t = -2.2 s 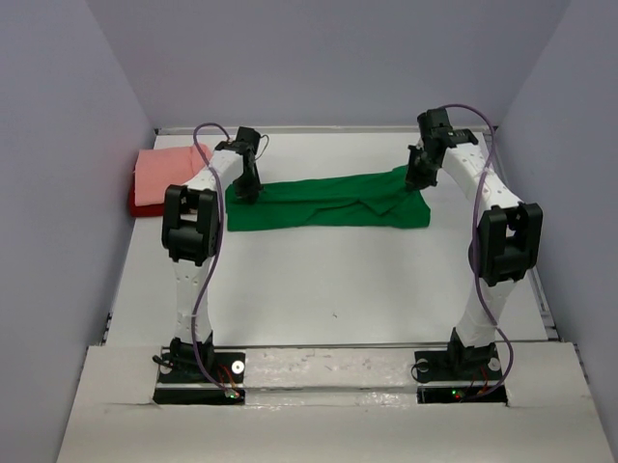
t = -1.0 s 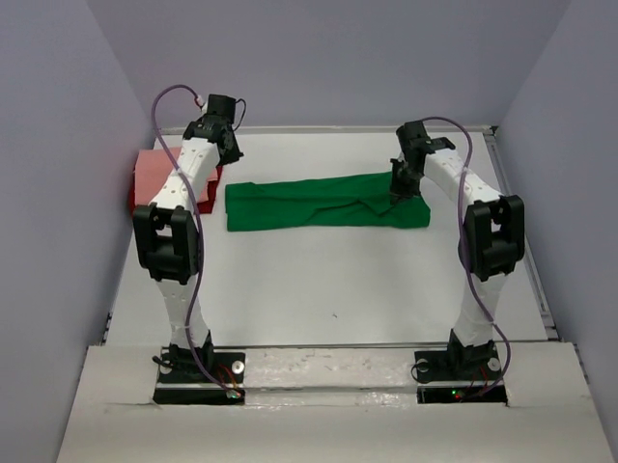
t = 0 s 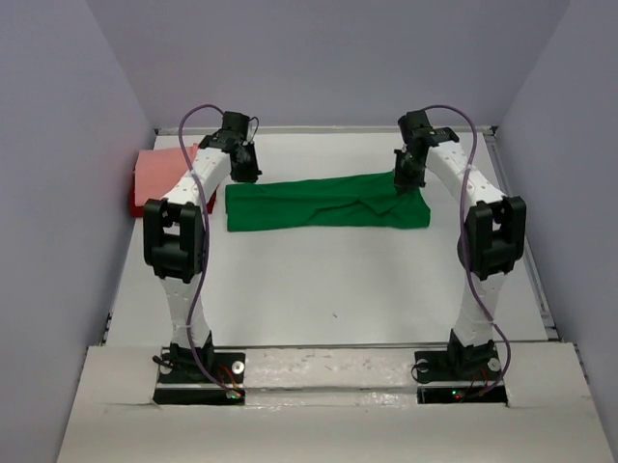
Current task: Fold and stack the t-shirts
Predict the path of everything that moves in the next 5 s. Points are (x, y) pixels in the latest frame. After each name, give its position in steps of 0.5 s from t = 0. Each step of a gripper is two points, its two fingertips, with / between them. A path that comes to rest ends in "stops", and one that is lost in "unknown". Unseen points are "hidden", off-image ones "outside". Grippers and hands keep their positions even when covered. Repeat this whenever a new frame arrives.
robot's left gripper: (254, 180)/(255, 180) (257, 181)/(258, 181) (259, 182)/(260, 182) (259, 182)/(260, 182) (260, 182)/(261, 182) (260, 182)/(261, 182) (260, 183)/(261, 183) (261, 183)/(262, 183) (265, 186)/(266, 186) (264, 181)/(265, 181) (272, 183)/(273, 183)
robot's right gripper: (400, 194)/(400, 194) (384, 213)/(397, 215) (375, 210)/(386, 213) (374, 205)/(382, 207) (375, 208)/(385, 210) (374, 211)/(384, 213) (378, 214)/(379, 214) (378, 207)/(378, 207) (359, 151)/(374, 153) (351, 186)/(376, 188) (381, 198)/(381, 198)

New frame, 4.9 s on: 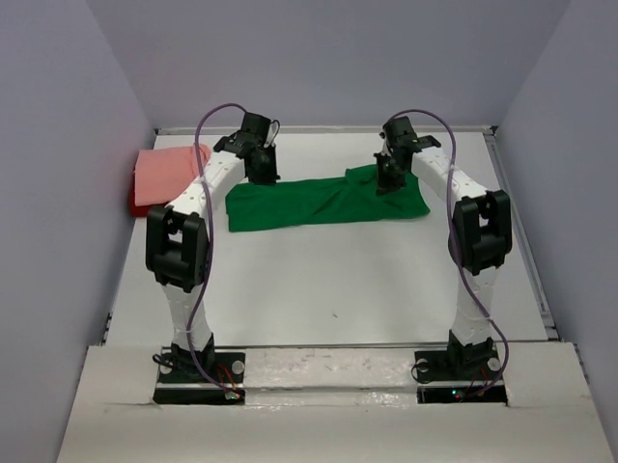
green t-shirt: (333, 199) (333, 199) (333, 199) (333, 199) (333, 199) (333, 199) (334, 203) (335, 208) stops
robot's right gripper: (378, 194)/(378, 194) (386, 197)/(392, 197) (400, 197)/(421, 199) (402, 186)/(422, 189) (395, 187)/(412, 189) (404, 197)/(404, 197) (416, 202)/(416, 202) (418, 212)/(418, 212) (407, 228)/(421, 232) (399, 197)/(426, 202) (400, 201)/(400, 201)

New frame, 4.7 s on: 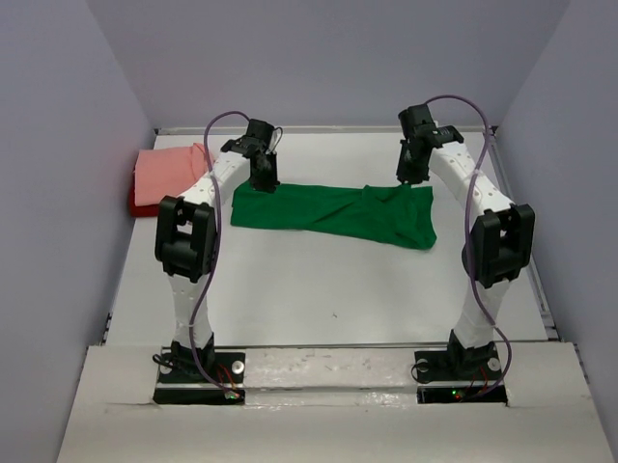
green t-shirt: (337, 211) (337, 211) (337, 211) (337, 211) (336, 212) (332, 218) stops
robot's left gripper: (273, 191)/(274, 191) (274, 192)/(274, 192) (273, 195)/(273, 195) (267, 196)/(267, 196) (269, 202)/(269, 202) (274, 232)/(274, 232) (291, 261)/(291, 261) (303, 259)/(303, 259) (302, 237)/(302, 237) (308, 229)/(308, 229) (298, 222)/(298, 222)
robot's right gripper: (407, 182)/(409, 182) (399, 212)/(399, 212) (397, 212)/(397, 212) (397, 218)/(397, 218) (396, 219)/(396, 219) (390, 206)/(390, 206) (387, 199)/(387, 199) (384, 195)/(384, 195) (381, 185)/(381, 185) (394, 151)/(394, 151) (394, 203)/(394, 203)

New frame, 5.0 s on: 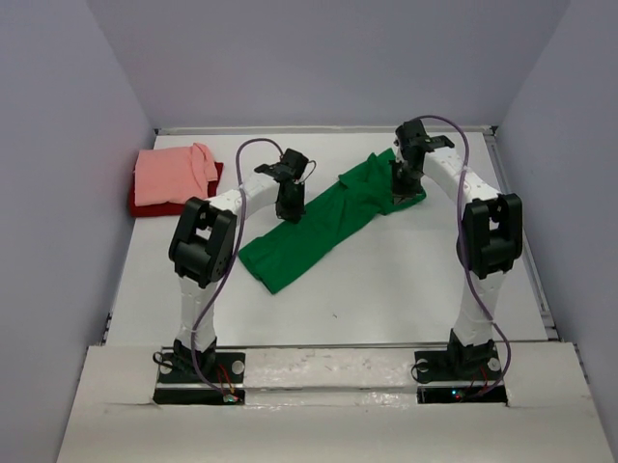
green t-shirt: (328, 218) (328, 218) (333, 227) (338, 237) (340, 243) (340, 245) (340, 245) (340, 245) (339, 245) (335, 244) (328, 241)
robot's left gripper: (298, 222)/(298, 222) (304, 224)/(304, 224) (305, 228)/(305, 228) (310, 250)/(310, 250) (330, 276)/(330, 276) (336, 262)/(336, 262) (316, 231)/(316, 231) (328, 182)/(328, 182) (354, 205)/(354, 205) (350, 205)/(350, 205) (335, 199)/(335, 199)
robot's right gripper: (394, 203)/(394, 203) (386, 191)/(386, 191) (383, 185)/(383, 185) (382, 196)/(382, 196) (377, 197)/(377, 197) (372, 196)/(372, 196) (371, 185)/(383, 184) (386, 202)/(386, 202) (396, 207)/(396, 207) stops

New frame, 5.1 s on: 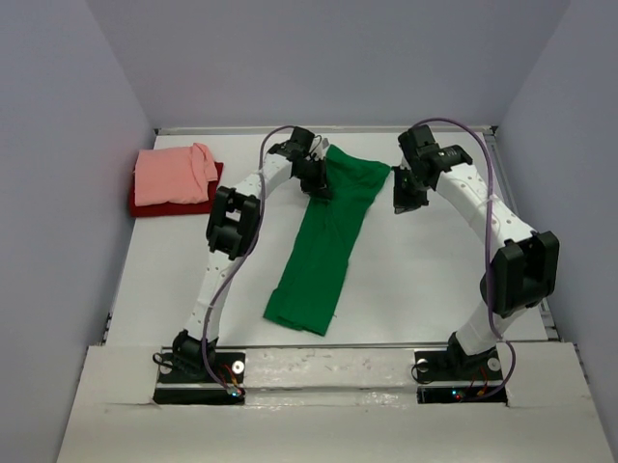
green t-shirt: (325, 239) (316, 241) (308, 243) stops
robot's left gripper: (329, 198)/(329, 198) (307, 198)/(307, 198) (293, 202)/(293, 202) (290, 164)/(290, 164) (264, 238)/(264, 238) (265, 262)/(265, 262) (268, 283)/(268, 283) (266, 304)/(266, 304) (268, 312)/(282, 309) (265, 319)/(280, 316) (268, 318)/(280, 316)
robot's right gripper: (398, 211)/(398, 211) (394, 218)/(394, 218) (390, 232)/(390, 232) (352, 243)/(372, 241) (345, 281)/(345, 281) (326, 298)/(341, 295) (331, 310)/(349, 308) (322, 316)/(342, 313) (324, 315)/(345, 313) (329, 321)/(349, 319) (323, 322)/(343, 321)

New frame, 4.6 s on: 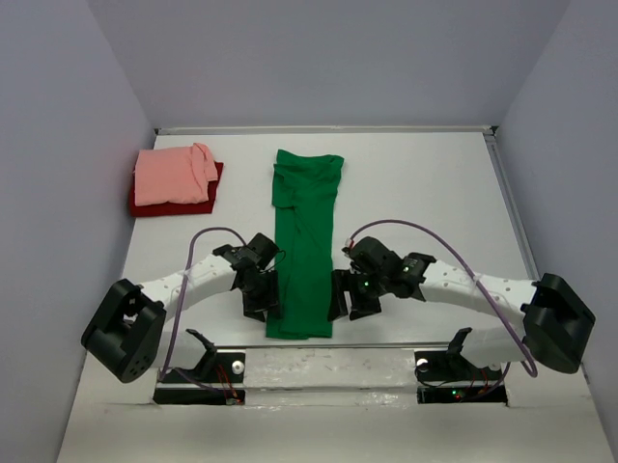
green t-shirt: (304, 244) (304, 244) (304, 244) (304, 244) (304, 243) (304, 242) (304, 237) (305, 225) (307, 216) (306, 213) (306, 210)
robot's left gripper: (265, 319)/(280, 316) (270, 318)/(280, 316) (275, 318)/(278, 318) (275, 318)/(278, 318) (275, 318)/(277, 318) (278, 311)/(279, 310) (281, 301)/(281, 301) (290, 270)/(290, 270) (284, 261)/(284, 261) (280, 243)/(280, 243) (282, 231)/(282, 231)
robot's right gripper: (328, 320)/(348, 319) (322, 323)/(343, 322) (316, 326)/(336, 326) (311, 334)/(331, 333) (319, 332)/(328, 331) (328, 328)/(328, 328) (329, 313)/(329, 313) (325, 281)/(325, 281) (340, 255)/(340, 255) (339, 246)/(339, 246) (340, 226)/(340, 226)

